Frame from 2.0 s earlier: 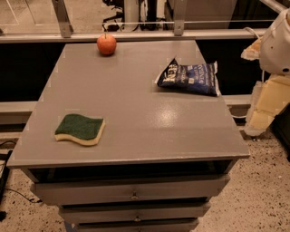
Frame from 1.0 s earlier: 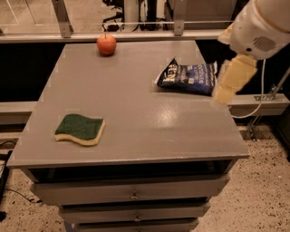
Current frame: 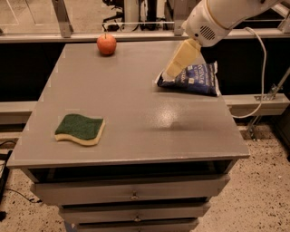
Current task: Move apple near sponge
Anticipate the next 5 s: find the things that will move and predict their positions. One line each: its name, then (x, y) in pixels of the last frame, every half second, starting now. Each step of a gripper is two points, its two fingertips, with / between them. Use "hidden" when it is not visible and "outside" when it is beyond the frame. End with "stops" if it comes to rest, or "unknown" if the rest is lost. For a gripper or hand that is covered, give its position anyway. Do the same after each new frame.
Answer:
robot gripper: (166, 77)/(183, 27) (157, 74)/(174, 26) (135, 67)/(152, 28) (112, 57)/(130, 30) (101, 54)/(116, 32) (100, 53)/(114, 33) (99, 51)/(112, 33) (94, 50)/(108, 33) (91, 50)/(104, 34) (95, 48)/(104, 36) (98, 45)/(104, 35)

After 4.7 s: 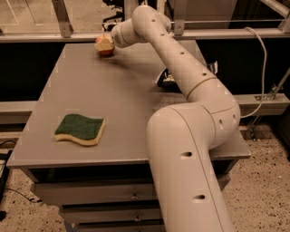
red apple: (105, 45) (106, 42) (104, 38) (102, 37) (104, 44) (105, 60) (107, 76) (108, 90) (107, 101) (110, 105) (110, 106)
robot gripper: (97, 47)/(104, 37) (98, 44)/(105, 34) (96, 41)/(103, 30) (95, 41)/(101, 28) (97, 48)/(103, 34) (100, 64)/(105, 49) (104, 80)/(106, 64) (106, 95)/(107, 77) (106, 106)/(106, 87) (110, 111)/(108, 90) (111, 113)/(109, 92)

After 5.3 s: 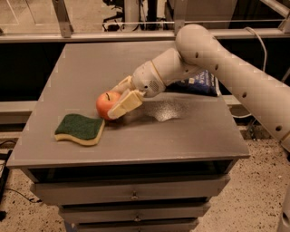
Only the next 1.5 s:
robot gripper: (111, 115)/(109, 92) (118, 118)/(115, 82) (129, 106)/(128, 64) (138, 93)/(138, 49)

